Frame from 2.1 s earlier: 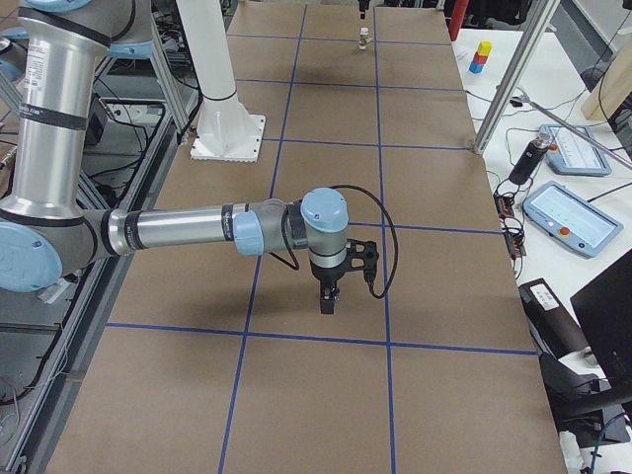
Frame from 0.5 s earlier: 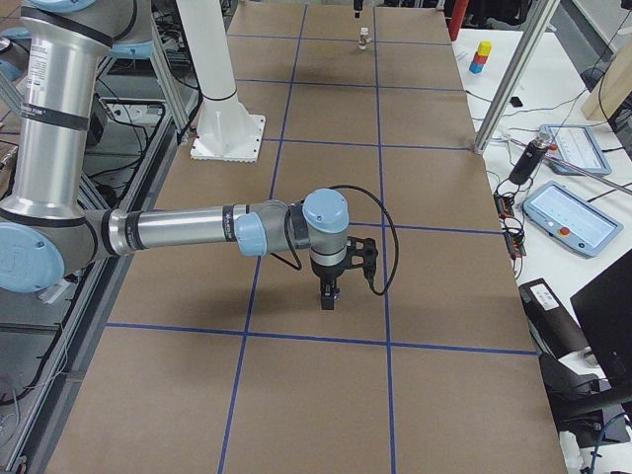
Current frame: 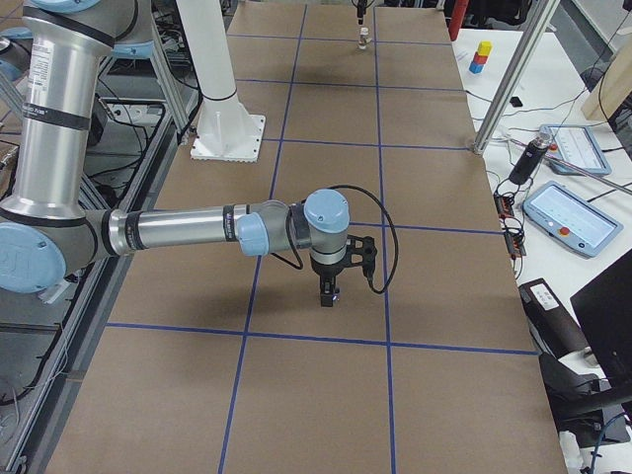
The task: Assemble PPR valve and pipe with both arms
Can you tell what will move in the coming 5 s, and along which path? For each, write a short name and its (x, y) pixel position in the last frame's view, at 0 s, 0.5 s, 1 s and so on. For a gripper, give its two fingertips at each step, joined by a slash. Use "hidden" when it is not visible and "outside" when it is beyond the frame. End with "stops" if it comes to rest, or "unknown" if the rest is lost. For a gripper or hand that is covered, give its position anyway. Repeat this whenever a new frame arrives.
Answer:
white PPR valve: (364, 39) (364, 39) (364, 39) (364, 39) (364, 39) (364, 39) (364, 39) (364, 39) (364, 38) (363, 41) (359, 57)
robot's left gripper: (362, 15)/(359, 24) (363, 26)/(359, 35) (361, 28)/(358, 37) (360, 32)/(357, 39) (359, 32)/(357, 39) (360, 31)/(357, 38) (360, 30)/(358, 37) (363, 29)/(361, 37) (364, 30)/(362, 36) (364, 31)/(363, 34) (371, 24)/(371, 27)

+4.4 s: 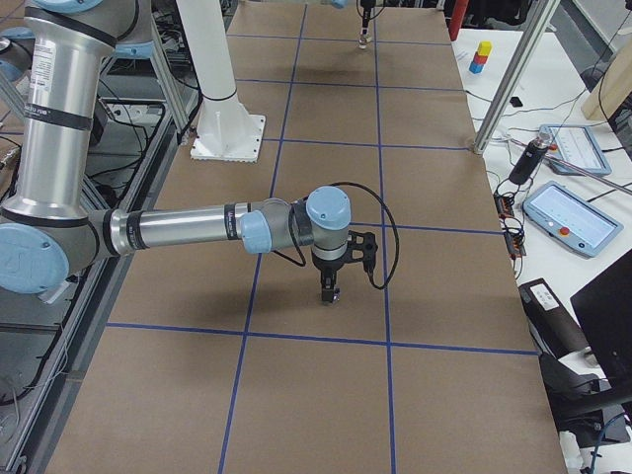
white PPR valve: (364, 38) (360, 53) (355, 69) (351, 87) (348, 110) (346, 126) (345, 129) stops
robot's left gripper: (363, 32)/(363, 35) (370, 26)/(369, 29) (366, 36)/(366, 39) (347, 81)/(348, 86) (345, 112)/(347, 118) (345, 122)/(347, 127) (343, 124)/(345, 130) (342, 125)/(345, 131) (342, 117)/(347, 131) (341, 99)/(344, 111) (340, 86)/(341, 97)

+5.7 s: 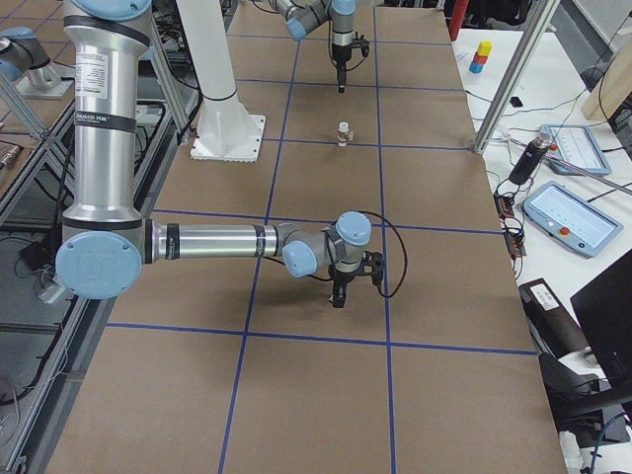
small metal pipe fitting: (334, 295) (335, 294) (336, 293) (347, 252) (360, 200) (365, 159) (357, 136) (349, 121) (345, 120) stops
robot's left gripper: (339, 83)/(340, 94) (338, 82)/(339, 93) (338, 82)/(339, 93) (338, 81)/(339, 92) (340, 65)/(339, 76) (347, 41)/(344, 52) (350, 34)/(346, 45) stops
robot's right gripper: (337, 280)/(336, 304) (338, 283)/(337, 303) (339, 287)/(339, 295) (349, 265)/(349, 274) (372, 200)/(371, 207) (368, 141)/(366, 147) (359, 118)/(356, 124) (353, 114)/(350, 119) (350, 114)/(347, 119) stops

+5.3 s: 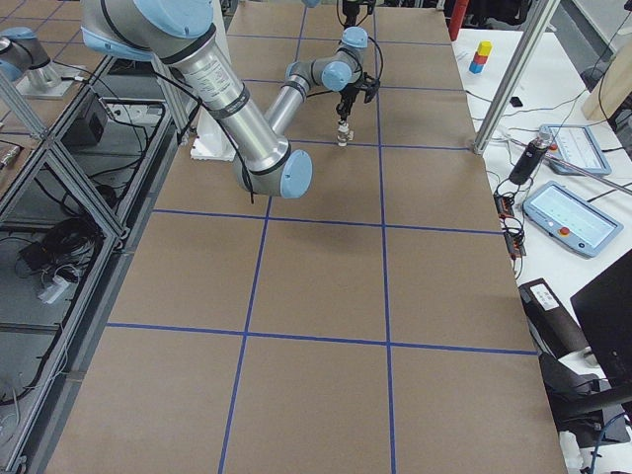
robot's left gripper: (350, 35)/(346, 46) (350, 35)/(346, 46) (350, 35)/(346, 46) (350, 35)/(346, 46) (350, 34)/(346, 45) (350, 35)/(346, 45) (350, 35)/(346, 46) (351, 35)/(346, 46) (351, 31)/(347, 41) (356, 17)/(351, 26) (353, 7)/(347, 16)
robot's right gripper: (346, 116)/(343, 121) (347, 117)/(344, 122) (348, 118)/(345, 123) (347, 119)/(344, 123) (347, 119)/(344, 123) (347, 118)/(343, 125) (348, 117)/(343, 125) (352, 108)/(343, 122) (349, 127)/(339, 145) (351, 170)/(345, 192) (354, 223)/(352, 251)

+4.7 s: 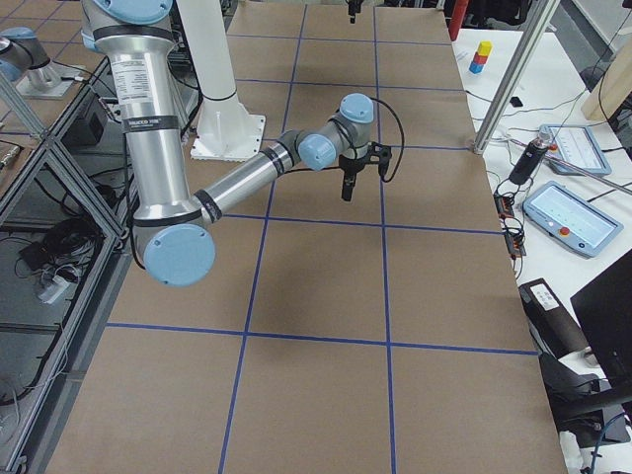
robot's left gripper: (356, 13)/(351, 22) (351, 5)/(344, 13) outside/(344, 0) outside outside stops
robot's right gripper: (353, 185)/(349, 208) (353, 239)/(352, 268) (350, 271)/(351, 304) (348, 274)/(350, 307) (349, 268)/(352, 300) (352, 262)/(353, 293) stops

